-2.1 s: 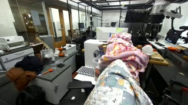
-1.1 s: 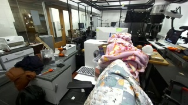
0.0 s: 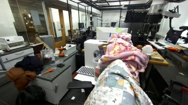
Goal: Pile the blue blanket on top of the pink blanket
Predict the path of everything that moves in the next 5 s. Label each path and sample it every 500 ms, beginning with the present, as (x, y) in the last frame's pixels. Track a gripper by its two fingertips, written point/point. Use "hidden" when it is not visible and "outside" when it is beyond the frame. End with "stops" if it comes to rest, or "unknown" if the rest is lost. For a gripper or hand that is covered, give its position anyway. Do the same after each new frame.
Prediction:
gripper: (152, 38)/(146, 39) (150, 39)/(143, 40) (148, 43)/(141, 43) (149, 54)/(142, 53) (152, 60)/(146, 60) (150, 66)/(146, 68) (146, 75)/(143, 77) (146, 85)/(144, 87) (143, 86)/(142, 91) (140, 88)/(140, 93) (138, 91)/(139, 97)

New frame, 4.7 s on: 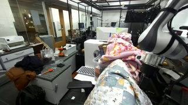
blue floral patchwork blanket: (117, 87) (116, 87) (115, 87) (115, 87) (115, 87) (118, 86) (123, 84) (128, 77) (125, 66) (123, 61) (120, 57)
gripper: (139, 89)/(139, 95) (138, 94)/(139, 100) (135, 99)/(136, 104) (134, 102)/(135, 104) (137, 103)/(137, 103) (141, 96)/(141, 97) (141, 83)/(141, 83) (143, 56)/(143, 56) (139, 43)/(139, 43) (133, 36)/(133, 36) (128, 31)/(128, 31)

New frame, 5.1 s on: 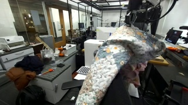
blue floral patchwork blanket: (119, 57) (118, 52) (120, 45) (121, 42) (123, 39) (126, 36) (128, 33) (130, 29) (133, 27) (133, 28) (130, 32)
gripper: (128, 30)/(127, 30) (130, 21)/(130, 21) (133, 15)/(133, 15) (135, 12)/(134, 12) (137, 9)/(136, 9) (138, 5)/(138, 5) (139, 1)/(139, 2) outside outside outside (140, 1)/(140, 1)

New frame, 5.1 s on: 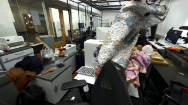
blue floral patchwork blanket: (130, 32) (124, 39) (123, 42) (122, 44) (121, 45) (122, 45) (122, 46) (122, 46) (123, 47) (124, 49) (126, 51)
gripper: (140, 1)/(139, 2) (133, 14)/(132, 14) (132, 15)/(132, 16) (132, 20)/(132, 20) (132, 23)/(131, 23) (133, 23)/(132, 23) (134, 24)/(133, 24) (137, 22)/(130, 24) (135, 17)/(126, 19) (129, 11)/(122, 12) (126, 12)/(120, 11)

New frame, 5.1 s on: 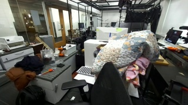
gripper: (126, 13)/(120, 13) (132, 21)/(129, 21) (144, 35)/(143, 35) (153, 50)/(154, 52) (150, 53)/(148, 57) (146, 51)/(143, 56) (139, 48)/(135, 54) (134, 47)/(130, 53) (133, 46)/(128, 51) (131, 48)/(125, 53) (128, 51)/(122, 55)

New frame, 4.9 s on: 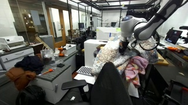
blue floral patchwork blanket: (124, 53) (123, 54) (123, 55) (124, 55) (125, 53) (125, 53) (125, 53) (125, 55) (125, 57) (126, 59) (126, 60)
gripper: (129, 50)/(123, 54) (127, 53)/(120, 58) (126, 56)/(120, 60) (127, 53)/(121, 58) (128, 46)/(121, 50) (129, 37)/(122, 41) (132, 38)/(124, 42) (131, 47)/(124, 51) (131, 52)/(123, 56) (132, 57)/(124, 61) (132, 57)/(124, 61)

